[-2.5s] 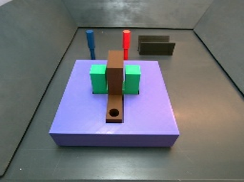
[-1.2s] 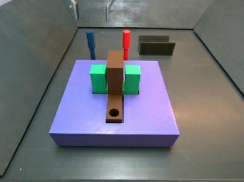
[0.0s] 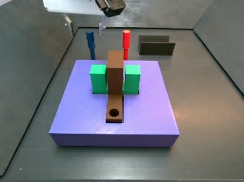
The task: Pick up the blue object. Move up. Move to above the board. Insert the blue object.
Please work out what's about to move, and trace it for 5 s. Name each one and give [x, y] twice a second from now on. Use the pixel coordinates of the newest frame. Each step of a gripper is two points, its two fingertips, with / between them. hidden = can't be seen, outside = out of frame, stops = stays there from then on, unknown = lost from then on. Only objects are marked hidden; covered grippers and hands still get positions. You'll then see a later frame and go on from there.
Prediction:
blue peg: [91, 44] [91, 44] [91, 44] [91, 44] [91, 44] [91, 44] [89, 43] [88, 43] [88, 40] [87, 30] hidden
gripper: [99, 37]/[73, 35] [99, 40]/[73, 38] [98, 41]/[73, 39] [99, 41]/[74, 41] [100, 40]/[75, 40] [95, 41]/[79, 41] [92, 40]/[81, 40] [93, 39]/[82, 39] [94, 39]/[82, 39] [92, 23]/[80, 23] outside

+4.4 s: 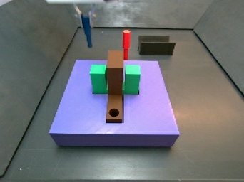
blue peg: [87, 30] hidden hidden hidden hidden [133, 23] [130, 55] [123, 76] [116, 87] [116, 89] [117, 92]
gripper: [93, 25]/[81, 25] outside outside outside outside [145, 5]/[117, 4] [143, 51]/[116, 49] [135, 72]/[110, 70] [128, 83]/[104, 81] [127, 85]/[104, 83] [128, 87]/[106, 85]

